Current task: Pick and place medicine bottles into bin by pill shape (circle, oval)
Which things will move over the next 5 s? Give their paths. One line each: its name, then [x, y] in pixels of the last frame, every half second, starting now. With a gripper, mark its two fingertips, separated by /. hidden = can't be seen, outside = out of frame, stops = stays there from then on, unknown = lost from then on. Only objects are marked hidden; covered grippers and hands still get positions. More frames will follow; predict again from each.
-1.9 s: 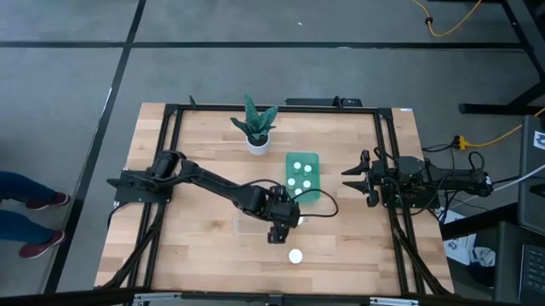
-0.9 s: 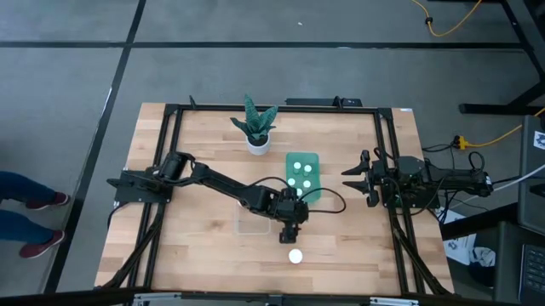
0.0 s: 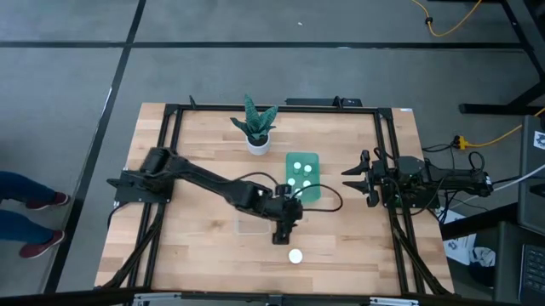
robot's left gripper: [297, 212]/[296, 224] [267, 205]/[266, 217] [261, 201]/[260, 213] [260, 208]/[260, 220] [264, 203]/[264, 214] [263, 198]/[265, 210] [264, 197]/[266, 211] [286, 224]/[284, 241] [300, 242]/[297, 259] [293, 243]/[290, 259] [289, 246]/[286, 262]

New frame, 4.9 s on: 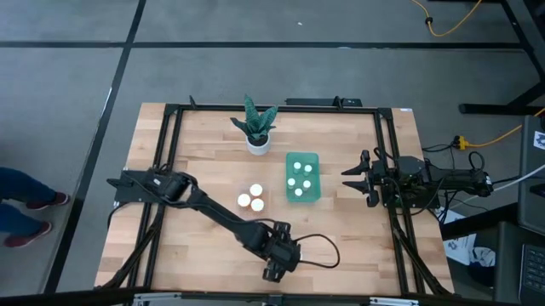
amber bottle with white cap: [295, 256] hidden hidden hidden hidden hidden [248, 219] [250, 220] stops
robot's left gripper: [288, 247]/[284, 262] [298, 250]/[294, 265] [301, 252]/[296, 267] [301, 254]/[297, 265] [290, 233]/[286, 245] [259, 211]/[258, 223] [252, 212]/[252, 223] [252, 213]/[252, 224] [259, 212]/[259, 227] [266, 210]/[265, 228] [248, 183]/[247, 200]

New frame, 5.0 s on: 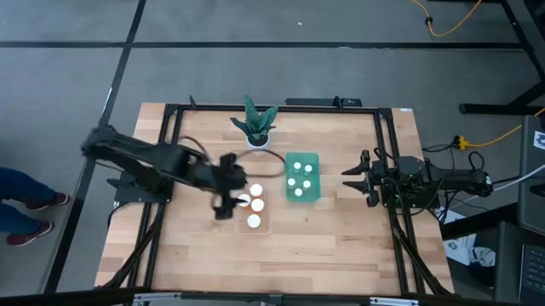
robot's left gripper: [248, 183]/[247, 200] [221, 157]/[223, 173] [215, 156]/[216, 171] [215, 153]/[218, 167] [217, 154]/[222, 167] stops

